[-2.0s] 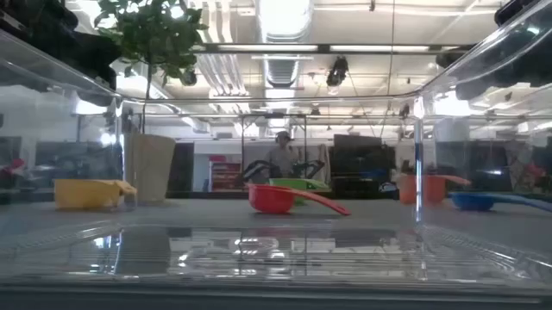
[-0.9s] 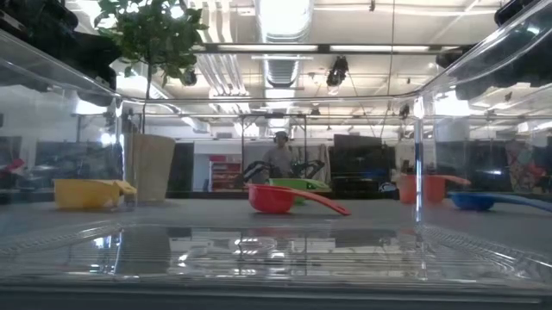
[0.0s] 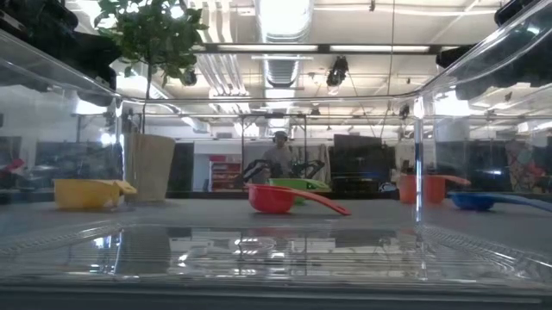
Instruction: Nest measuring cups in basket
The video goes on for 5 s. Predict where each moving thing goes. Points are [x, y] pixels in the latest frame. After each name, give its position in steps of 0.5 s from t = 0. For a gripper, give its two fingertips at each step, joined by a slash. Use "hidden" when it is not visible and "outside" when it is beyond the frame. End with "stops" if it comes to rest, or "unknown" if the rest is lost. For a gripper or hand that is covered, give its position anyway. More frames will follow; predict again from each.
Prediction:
green measuring cup: [294, 189] [294, 189] [294, 189] [294, 189] [294, 189] [294, 189] [294, 189] [294, 189] [294, 189] [292, 188] [333, 156]
robot's right gripper: [437, 76]/[435, 78] [433, 48]/[431, 50] [413, 60]/[412, 61] [452, 97]/[450, 99] [459, 107]/[455, 109] [368, 109]/[364, 112] [322, 157]/[329, 159] [306, 181]/[320, 182] [306, 191]/[316, 190] [310, 189]/[315, 188] [356, 136]/[361, 137]

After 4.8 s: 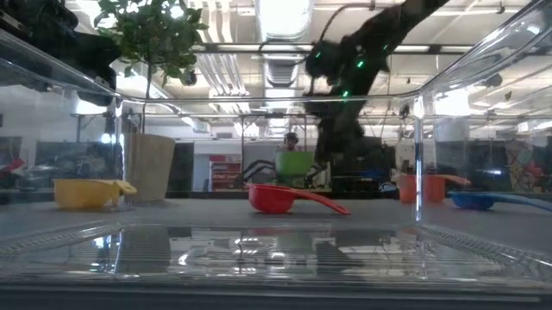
green measuring cup: [301, 164] [381, 145] [421, 154] [426, 174] [427, 182] stops
robot's right gripper: [322, 159]/[326, 160] [412, 124]/[419, 126] [448, 157]/[457, 156] [440, 168]/[451, 167] [426, 144]/[446, 146] [433, 97]/[441, 112] [502, 74]/[480, 102] outside outside outside [485, 110]/[485, 110]

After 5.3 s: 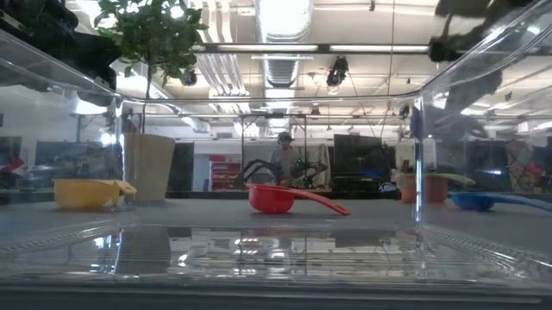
purple measuring cup: [432, 122] [422, 142] [418, 155] [421, 167] [424, 175] [425, 179] stops
robot's right gripper: [446, 119]/[446, 119] [433, 140]/[433, 140] [421, 144]/[421, 144] [427, 158]/[427, 158] [420, 151]/[422, 151] [415, 124]/[418, 126] [420, 134]/[422, 137] [425, 163]/[427, 166] [446, 167]/[449, 167] [421, 144]/[424, 145] [413, 159]/[415, 162]

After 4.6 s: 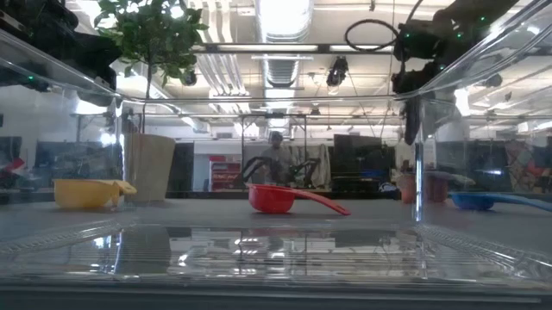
green measuring cup: [427, 183] [427, 183] [427, 183] [427, 183] [427, 183] [427, 183] [427, 183] [422, 182] [409, 180] [395, 179] [398, 179]
orange measuring cup: [425, 188] [425, 188] [425, 188] [425, 188] [425, 188] [425, 188] [425, 188] [421, 187] [406, 184] [391, 182] [394, 182]
robot's right gripper: [412, 142]/[416, 144] [413, 164]/[416, 166] [436, 176]/[439, 176] [439, 152]/[443, 152] [438, 145]/[444, 145] [449, 169]/[465, 160] [442, 187]/[462, 182] [446, 185]/[452, 183] [442, 183]/[447, 181] [421, 169]/[421, 169] [424, 172]/[427, 171]

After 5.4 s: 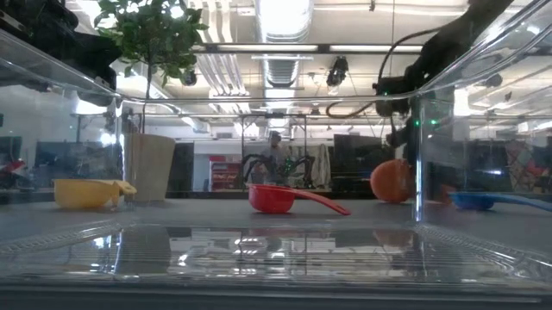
green measuring cup: [401, 178] [392, 167] [386, 178] [388, 178] [381, 183] stops
orange measuring cup: [397, 182] [388, 171] [382, 182] [385, 183] [379, 188] stops
robot's right gripper: [432, 195]/[434, 193] [422, 184]/[422, 183] [416, 189]/[416, 188] [416, 182]/[414, 172] [410, 153]/[406, 145] [394, 161]/[393, 158] [385, 177]/[385, 175] [396, 154]/[396, 156] [400, 150]/[395, 151] [403, 163]/[395, 167] [403, 167]/[394, 169]

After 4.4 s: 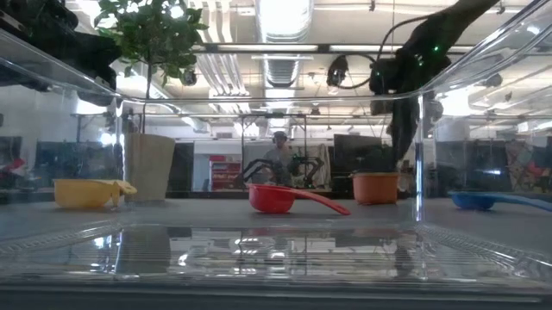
robot's right gripper: [403, 159]/[396, 163] [405, 169]/[396, 171] [402, 165]/[394, 169] [403, 167]/[397, 174] [399, 161]/[394, 165] [401, 175]/[402, 172] [404, 173]/[402, 173] [402, 177]/[402, 176] [399, 135]/[399, 145] [387, 23]/[379, 45] [378, 27]/[372, 47]

